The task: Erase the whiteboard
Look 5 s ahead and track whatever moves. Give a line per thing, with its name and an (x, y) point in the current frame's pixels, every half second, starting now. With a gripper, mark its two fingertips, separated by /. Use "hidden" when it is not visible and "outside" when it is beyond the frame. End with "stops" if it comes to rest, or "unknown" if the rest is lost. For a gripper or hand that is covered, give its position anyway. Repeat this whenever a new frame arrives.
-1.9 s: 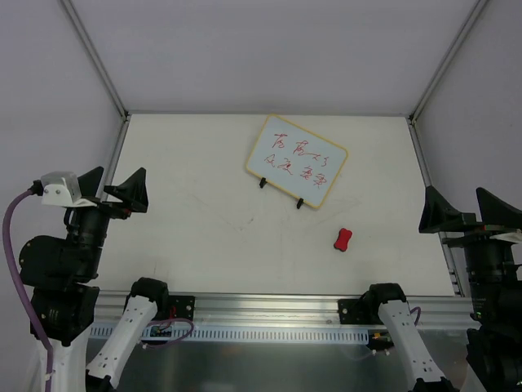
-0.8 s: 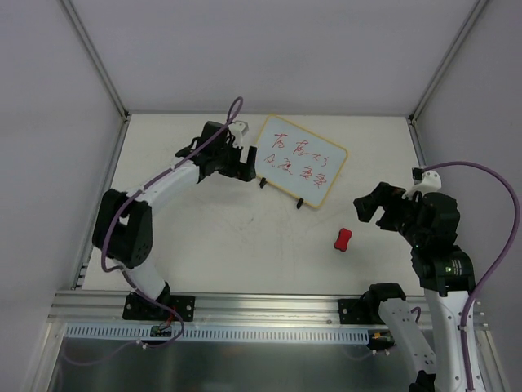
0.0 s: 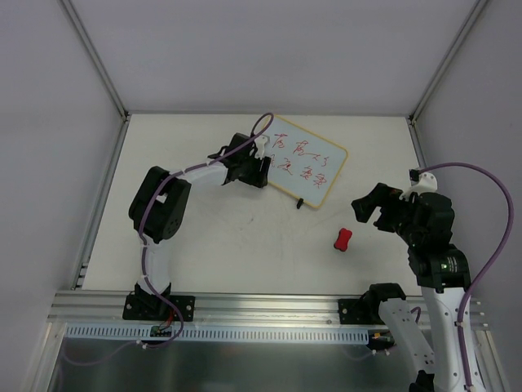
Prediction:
yellow-framed whiteboard: (296, 161) (296, 161) (295, 161) (281, 167) (263, 181) (261, 186) stops
red bone-shaped eraser: (343, 239) (343, 239) (343, 239) (343, 239) (343, 239) (343, 239) (343, 239) (343, 239) (341, 233) (299, 194) (273, 185)
robot's left gripper: (254, 178)/(267, 183) (260, 177)/(268, 180) (264, 179)/(265, 180) (250, 191)/(252, 192) (243, 213)/(244, 213) (244, 223)/(246, 222) (238, 231)/(251, 229) (232, 221)/(261, 220) (204, 190)/(233, 188) (186, 185)/(211, 183) (190, 172)/(209, 173)
robot's right gripper: (354, 202)/(381, 208) (353, 205)/(379, 211) (351, 207)/(378, 213) (346, 216)/(371, 224) (341, 230)/(364, 240) (337, 238)/(360, 248) (337, 232)/(354, 240) (338, 235)/(350, 240) (342, 234)/(345, 236) (305, 187)/(308, 187) (275, 184)/(278, 182)

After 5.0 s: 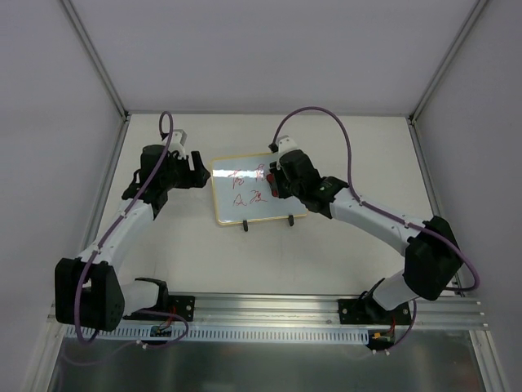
robot's left gripper: (190, 172)/(209, 173) (200, 155)/(214, 157) (210, 156)/(219, 158) (217, 161)/(220, 162) (216, 165)/(219, 167) (214, 168)/(217, 170) (214, 169)/(217, 171) (215, 173)/(218, 175) (214, 174)/(217, 175) (215, 175)/(218, 177) (216, 178)/(218, 179)
robot's right gripper: (275, 184)/(278, 182) (273, 176)/(277, 175) (273, 176)/(277, 176) (271, 178)/(274, 177) (264, 180)/(267, 179) (227, 189)/(230, 187) (256, 165)/(260, 164) (265, 166)/(269, 165) (232, 195)/(235, 194) (289, 163)/(292, 162) (278, 162)/(281, 162)

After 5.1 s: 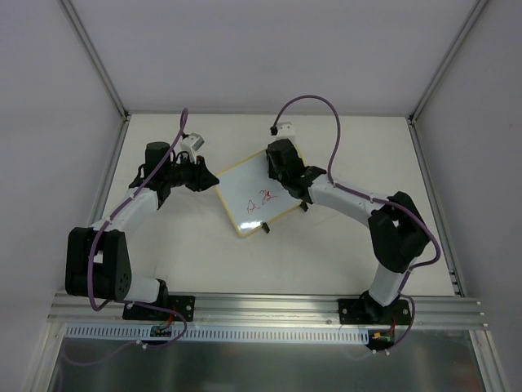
red bone-shaped eraser: hidden (300, 174) (293, 176) (270, 174) (294, 184) (286, 163) (311, 181) (294, 185) (251, 186) (269, 192) (259, 191)
robot's right gripper: (273, 163)/(276, 163) (300, 174)/(303, 174) (292, 175)/(295, 176) (272, 174)/(275, 175) (295, 184)/(298, 185) (287, 161)/(290, 163) (311, 179)/(313, 181) (290, 183)/(293, 183) (242, 185)/(245, 185) (277, 192)/(280, 192) (263, 190)/(266, 190)

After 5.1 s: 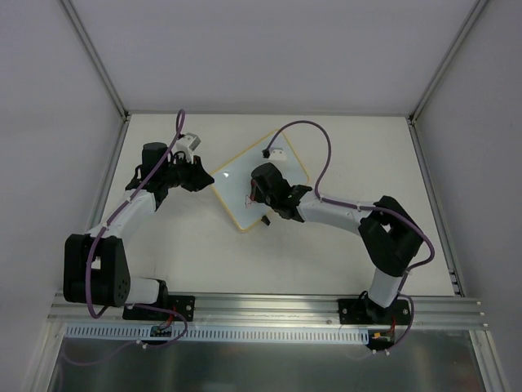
red bone-shaped eraser: (255, 190) (239, 195) (257, 201) (248, 201) (242, 205) (282, 194) (302, 188) (349, 190) (361, 209) stops
robot's left gripper: (211, 178)/(214, 179) (210, 178)/(212, 179) (211, 176)/(214, 177) (210, 176)/(212, 177) (210, 176)/(212, 177) (211, 176)/(213, 177) (211, 178)/(214, 179) (212, 177)/(214, 178) (213, 176)/(215, 177) (204, 171)/(222, 175) (185, 152)/(210, 155)
robot's right gripper: (255, 190)/(259, 190) (240, 195)/(243, 195) (259, 200)/(262, 200) (248, 201)/(251, 201) (244, 204)/(247, 204) (284, 193)/(287, 193) (300, 186)/(303, 187) (354, 187)/(357, 189) (360, 207)/(365, 210) (356, 204)/(376, 217) (376, 169)/(405, 181)

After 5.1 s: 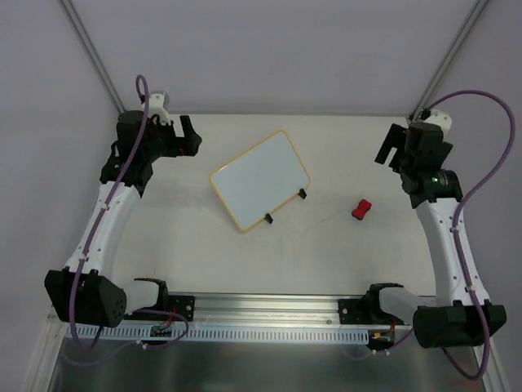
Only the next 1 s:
robot's left gripper: (171, 136)/(200, 137) (84, 97)/(131, 94) (58, 104)/(110, 100)
robot's right gripper: (389, 152)/(421, 164) (459, 118)/(511, 131) (451, 119)/(505, 128)

